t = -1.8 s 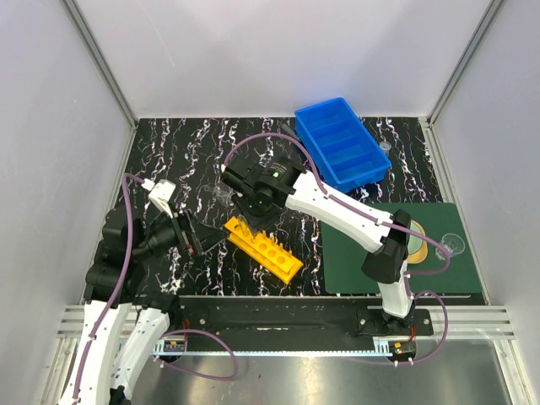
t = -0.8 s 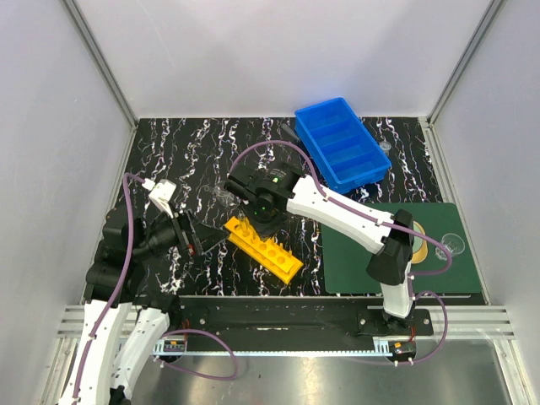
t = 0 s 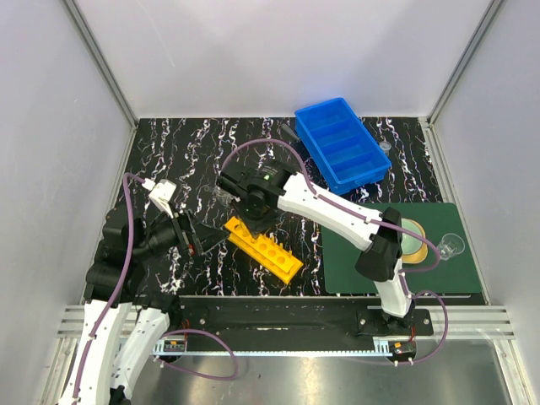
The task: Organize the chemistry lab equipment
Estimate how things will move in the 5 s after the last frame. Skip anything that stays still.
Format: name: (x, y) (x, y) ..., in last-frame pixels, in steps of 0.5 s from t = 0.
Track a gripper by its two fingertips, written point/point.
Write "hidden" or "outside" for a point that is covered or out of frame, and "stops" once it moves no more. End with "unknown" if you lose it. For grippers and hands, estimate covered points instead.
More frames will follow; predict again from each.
robot's left gripper: (212, 226)/(228, 232) (212, 226)/(229, 232) (212, 227)/(229, 231) (208, 213)/(227, 214) (205, 192)/(226, 192) (209, 203)/(229, 202) stops
robot's right gripper: (255, 237)/(261, 233) (251, 234)/(256, 230) (248, 228)/(257, 222) (272, 190)/(296, 182) (276, 150)/(297, 148) (347, 140)/(367, 145) (349, 125)/(368, 132) (307, 122)/(324, 129) (281, 132)/(297, 137) (280, 140)/(298, 144) (281, 134)/(301, 138)

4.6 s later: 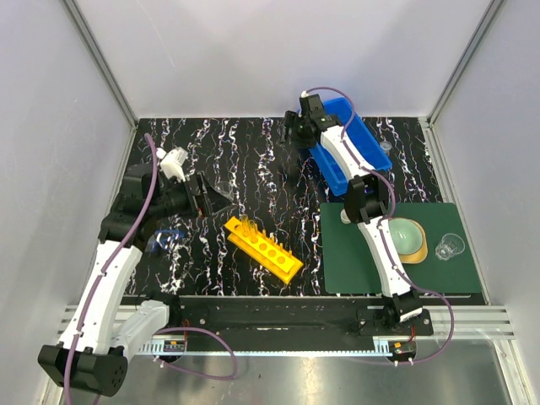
blue compartment bin: (342, 144) (343, 144) (343, 144) (343, 144) (342, 144) (341, 145) (340, 145) (336, 147) (324, 151) (313, 153) (309, 158)
glass test tube: hidden hidden hidden hidden (293, 131) (291, 132) (290, 133) (287, 134) (279, 137) (265, 144) (244, 149)
robot's right gripper: (280, 140)/(299, 145) (281, 133)/(301, 138) (281, 133)/(302, 136) (289, 110)/(312, 111) (296, 128)/(318, 126) (298, 131)/(319, 130) (299, 132)/(311, 132) (300, 133)/(303, 132) (288, 137)/(291, 136) (273, 143)/(276, 142) (269, 149)/(272, 148)

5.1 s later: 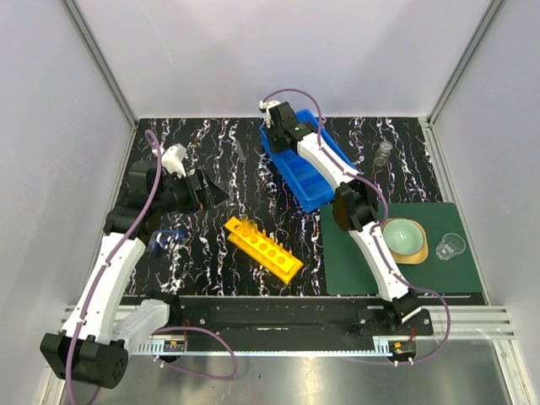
blue compartment bin: (308, 159) (325, 160) stops
glass test tube: (240, 150) (222, 157) (208, 160) (198, 163) (192, 165) stops
robot's left gripper: (206, 200)/(228, 196) (199, 164)/(224, 155) (196, 160)/(219, 150) (190, 169)/(211, 159) (185, 164)/(206, 156) (175, 170)/(197, 163) (179, 174)/(198, 167) (184, 173)/(197, 169) (190, 172)/(196, 170) (184, 170)/(200, 166) (188, 167)/(194, 166)
robot's right gripper: (272, 149)/(274, 148) (288, 144)/(300, 142) (289, 141)/(312, 137) (297, 126)/(324, 123) (293, 147)/(319, 144) (291, 157)/(317, 153) (290, 159)/(315, 155) (290, 160)/(314, 157) stops

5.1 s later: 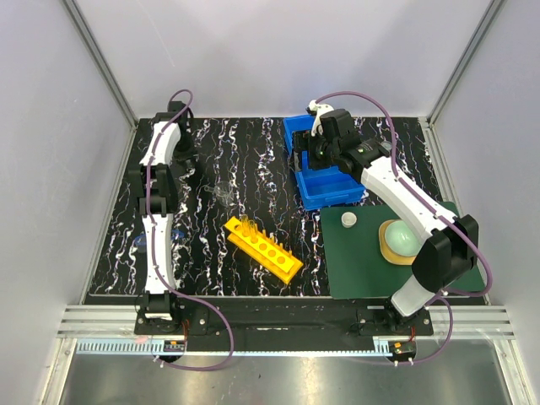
glass test tube: (191, 165) (193, 161) (200, 153) (217, 178) (229, 211) (231, 238) (231, 251) (230, 249) (230, 249) (237, 246) (269, 234)
robot's left gripper: (189, 167)/(193, 166) (191, 172)/(195, 171) (201, 153)/(205, 152) (221, 180)/(224, 180) (228, 226)/(230, 228) (229, 251)/(230, 254) (230, 254)/(231, 257) (230, 251)/(231, 254) (229, 252)/(230, 255) (225, 241)/(231, 263) (224, 235)/(232, 255)
robot's right gripper: (289, 163)/(313, 160) (290, 166)/(313, 162) (289, 165)/(313, 162) (281, 169)/(300, 166) (264, 211)/(279, 204) (232, 222)/(249, 212) (223, 228)/(236, 220) (223, 236)/(234, 229) (226, 236)/(231, 232) (231, 235)/(237, 231) (269, 225)/(274, 221)

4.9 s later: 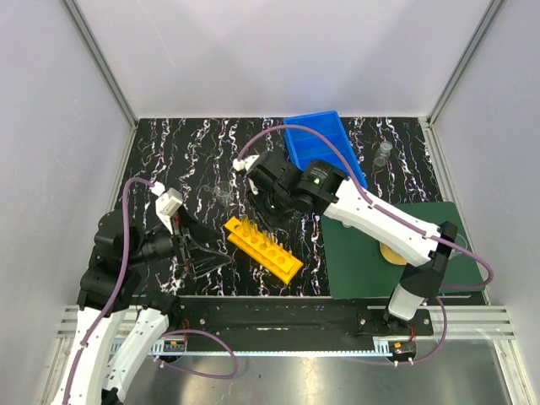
glass test tube: (267, 235) (281, 229) (279, 229) (281, 235) (283, 239) (282, 240) (282, 241) (283, 245) (285, 248) stops
robot's right gripper: (263, 226)/(268, 222) (289, 221)/(295, 217) (280, 219)/(286, 216) (280, 228)/(286, 225) (282, 232)/(288, 229) (279, 232)/(285, 229) (279, 232)/(285, 229) (281, 236)/(287, 233) (282, 241)/(288, 238) (280, 244)/(290, 240) (275, 245)/(294, 237)

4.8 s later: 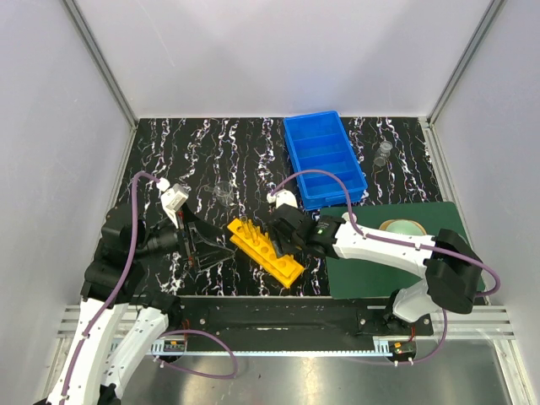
glass test tube: (214, 191) (214, 191) (214, 191) (214, 191) (214, 191) (217, 191) (219, 192) (219, 192) (216, 183) (211, 180) (211, 190)
robot's left gripper: (225, 232)/(235, 250) (219, 223)/(235, 235) (207, 197)/(232, 193) (197, 188)/(219, 176) (203, 195)/(223, 184) (207, 194)/(221, 186) (209, 193)/(216, 189) (212, 190)/(214, 189) (212, 184)/(215, 183) (195, 176)/(199, 175) (189, 186)/(193, 186)
robot's right gripper: (276, 246)/(294, 238) (276, 223)/(296, 215) (298, 216)/(320, 208) (313, 225)/(335, 218) (316, 230)/(337, 223) (316, 231)/(337, 224) (315, 232)/(336, 225) (315, 232)/(336, 225) (314, 233)/(335, 226) (311, 235)/(331, 228) (308, 234)/(329, 228)

